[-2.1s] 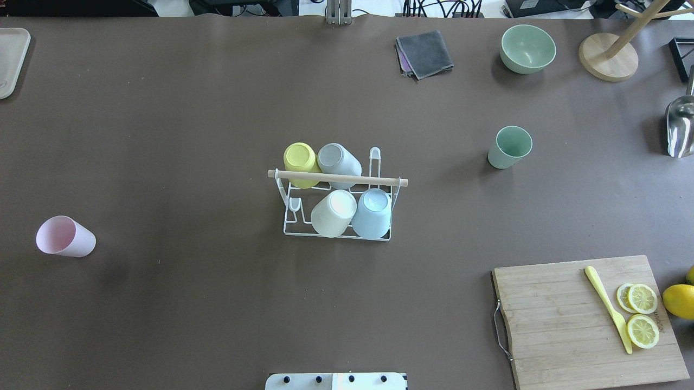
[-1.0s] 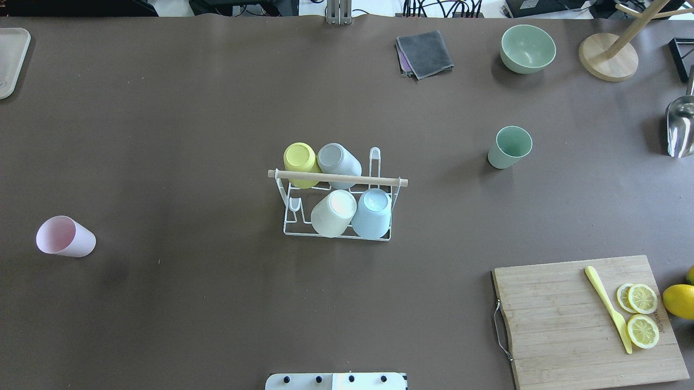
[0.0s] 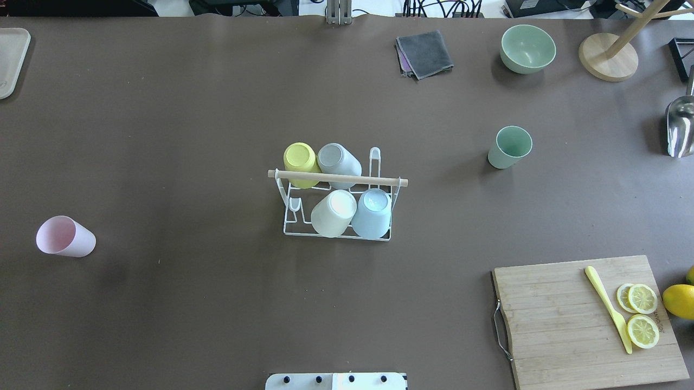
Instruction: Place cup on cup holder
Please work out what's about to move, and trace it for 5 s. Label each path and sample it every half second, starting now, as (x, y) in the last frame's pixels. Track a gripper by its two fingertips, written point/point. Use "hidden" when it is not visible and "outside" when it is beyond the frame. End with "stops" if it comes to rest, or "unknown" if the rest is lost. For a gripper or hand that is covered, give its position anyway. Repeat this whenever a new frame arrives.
robot's left gripper: outside outside outside outside outside outside outside outside/(23, 155) outside/(44, 166) (22, 164)/(65, 177) (42, 176)/(83, 187)
robot's right gripper: outside outside outside (624, 126)/(672, 128) (544, 127)/(589, 122) (510, 102)/(551, 91) (498, 83)/(533, 67) (493, 92)/(523, 73) (477, 123)/(504, 104) (476, 138)/(504, 120) (478, 146)/(505, 128)

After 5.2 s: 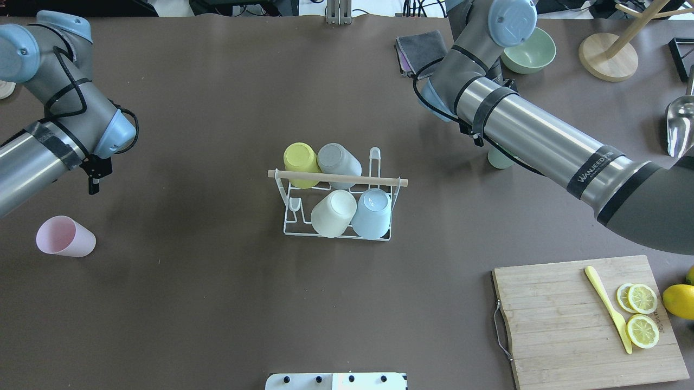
pink cup: (66, 236) (66, 236) (66, 236) (66, 236) (66, 236) (66, 236) (65, 237) (64, 238) (64, 235) (67, 224) (69, 212)
mint green cup: (510, 147) (510, 147) hidden hidden hidden (514, 142) hidden hidden hidden hidden (452, 30)
robot's left gripper: (52, 183)/(91, 194) (59, 200)/(98, 212) (60, 207)/(96, 226) (56, 202)/(88, 226) (49, 207)/(80, 232) (47, 219)/(76, 241) (40, 224)/(69, 246) (37, 227)/(67, 248) (38, 231)/(65, 251) (35, 234)/(58, 250) (38, 212)/(59, 229)
robot's right gripper: (477, 150)/(504, 131) (482, 158)/(507, 137) (484, 168)/(506, 146) (489, 174)/(510, 151) (494, 173)/(512, 153) (505, 155)/(520, 139) (486, 125)/(503, 109) (460, 96)/(479, 80) (446, 79)/(469, 63) (429, 53)/(452, 40) (421, 36)/(443, 24)

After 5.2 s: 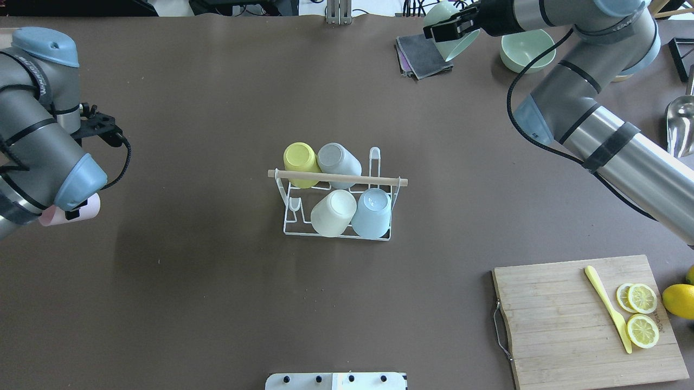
pink cup: (71, 208) (132, 179) (130, 196) (127, 162) (211, 155) (249, 159) (280, 171) (287, 178) (289, 180) (294, 185) (294, 189)
mint green cup: (452, 30) (432, 53) (411, 76) (392, 99) (376, 105) (367, 123) (369, 136) (371, 141) (374, 159) stops
robot's left gripper: (50, 199)/(68, 217) (113, 171)/(129, 192) (123, 189)/(137, 216) (132, 149)/(148, 180) (210, 141)/(234, 169) (244, 149)/(269, 175) (273, 162)/(298, 187) (279, 169)/(304, 194) (281, 171)/(306, 194) (286, 176)/(310, 199) (285, 177)/(309, 201)
robot's right gripper: (423, 36)/(444, 24) (409, 56)/(430, 44) (389, 76)/(406, 63) (369, 101)/(383, 84) (352, 104)/(369, 86) (340, 128)/(356, 109) (344, 141)/(359, 120) (346, 148)/(361, 126) (353, 154)/(372, 124) (364, 130)/(384, 102) (382, 72)/(408, 45)

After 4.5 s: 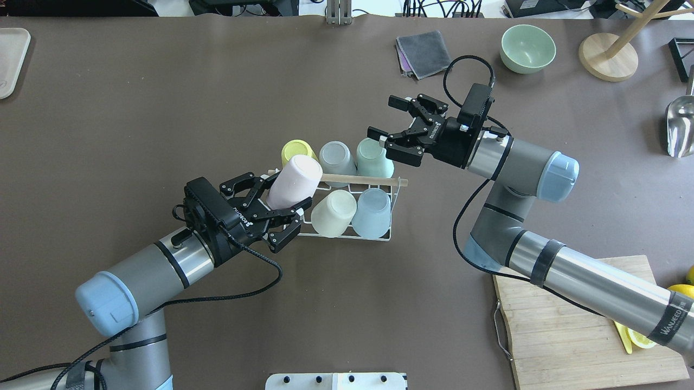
pink cup: (294, 185) (295, 189) (295, 192) (294, 193) (296, 206) stops
robot's left gripper: (286, 176)/(310, 200) (285, 178)/(309, 201) (287, 184)/(311, 207) (285, 182)/(309, 205) (278, 181)/(310, 212) (279, 180)/(312, 212) (261, 172)/(296, 206) (227, 167)/(265, 192) (178, 164)/(217, 179) (77, 158)/(121, 161) outside/(37, 163)
robot's right gripper: (364, 129)/(384, 101) (383, 71)/(410, 43) (430, 42)/(464, 17) (457, 44)/(497, 27) (501, 73)/(540, 61) (567, 103)/(607, 99) (618, 136)/(661, 132) (687, 167)/outside outside outside outside

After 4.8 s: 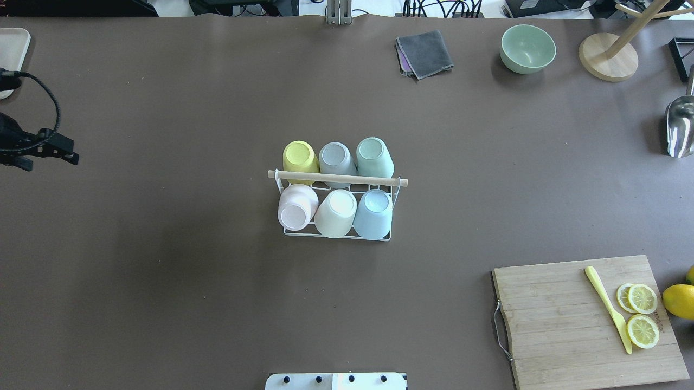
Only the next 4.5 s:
robot's left gripper: (31, 163)/(74, 159) outside outside outside outside outside stops

